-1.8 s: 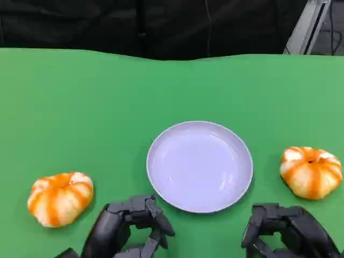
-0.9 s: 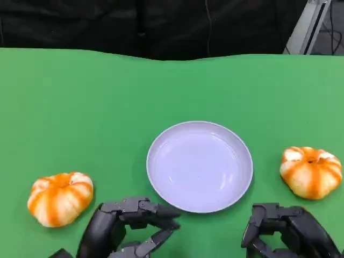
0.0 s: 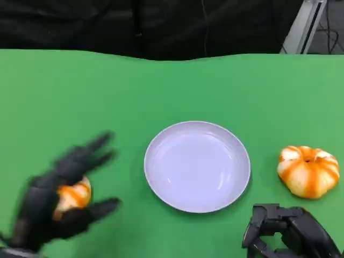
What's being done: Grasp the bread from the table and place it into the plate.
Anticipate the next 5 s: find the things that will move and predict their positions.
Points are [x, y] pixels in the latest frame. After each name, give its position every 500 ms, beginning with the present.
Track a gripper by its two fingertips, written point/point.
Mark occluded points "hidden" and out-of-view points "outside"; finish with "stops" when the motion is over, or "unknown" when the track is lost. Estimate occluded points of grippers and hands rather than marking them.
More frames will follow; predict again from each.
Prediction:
orange-striped bread roll: [60, 199] [60, 199] [60, 199] [60, 199] [60, 199] [58, 197] [58, 195] [58, 196] [57, 196] [56, 197] [65, 183]
left gripper: [120, 202]/[113, 134] [78, 195]/[60, 126] [75, 217]/[63, 154] [81, 226]/[71, 169] [80, 224]/[73, 173] [64, 219]/[60, 174] [65, 217]/[63, 176] [65, 215]/[63, 180] [64, 214]/[61, 184] [64, 213]/[60, 188] [72, 206]/[68, 176]

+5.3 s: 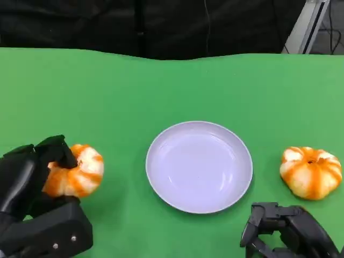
orange-striped bread roll: [71, 171] [118, 137] [147, 142] [177, 147] [190, 151] [193, 153] [196, 154] stops
left gripper: [79, 200]/[74, 166] [125, 170]/[120, 132] [152, 174]/[150, 137] [179, 178]/[180, 142] [189, 180]/[194, 144] [189, 179]/[199, 145] [188, 179]/[204, 146] [191, 172]/[204, 136] [195, 164]/[203, 123] [198, 156]/[202, 110] [180, 154]/[182, 109]

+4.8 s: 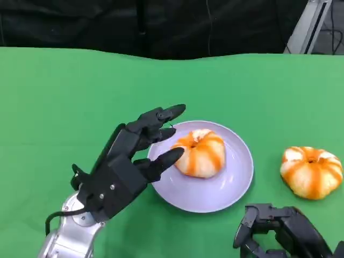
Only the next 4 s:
left gripper: [184, 150]/[185, 106] [174, 160]/[176, 114] [146, 196]/[152, 145] [140, 199]/[144, 152] [136, 208]/[137, 164] [145, 215]/[144, 174] [146, 217]/[149, 181] [134, 220]/[157, 220] [139, 221]/[156, 225]

